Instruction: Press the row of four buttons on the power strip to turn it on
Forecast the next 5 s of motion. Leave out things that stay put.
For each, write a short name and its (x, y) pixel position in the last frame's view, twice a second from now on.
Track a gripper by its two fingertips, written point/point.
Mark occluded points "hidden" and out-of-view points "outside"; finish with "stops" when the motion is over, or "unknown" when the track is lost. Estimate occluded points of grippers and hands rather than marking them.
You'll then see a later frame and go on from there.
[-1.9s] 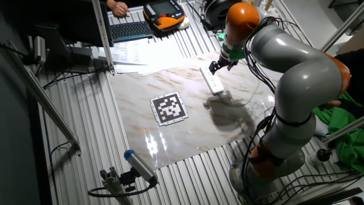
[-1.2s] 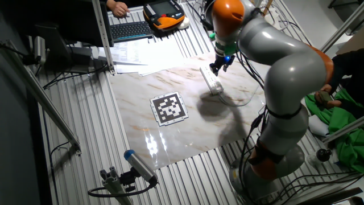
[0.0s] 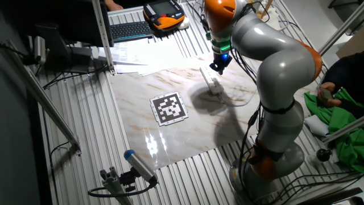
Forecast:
gripper: (220, 73)/(220, 73) (220, 74)/(220, 74) (220, 74)/(220, 74) (220, 74)/(220, 74) (219, 74)/(221, 73) (216, 74)/(224, 73) (213, 74)/(227, 70) (216, 75)/(229, 71) stops

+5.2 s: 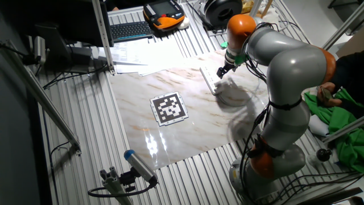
gripper: (220, 77)/(232, 71) (219, 81)/(231, 75) (219, 83)/(230, 77) (219, 83)/(230, 78) (219, 84)/(230, 78) (218, 84)/(229, 79) (219, 85)/(230, 79) (220, 80)/(231, 74) (218, 78)/(229, 72) stops

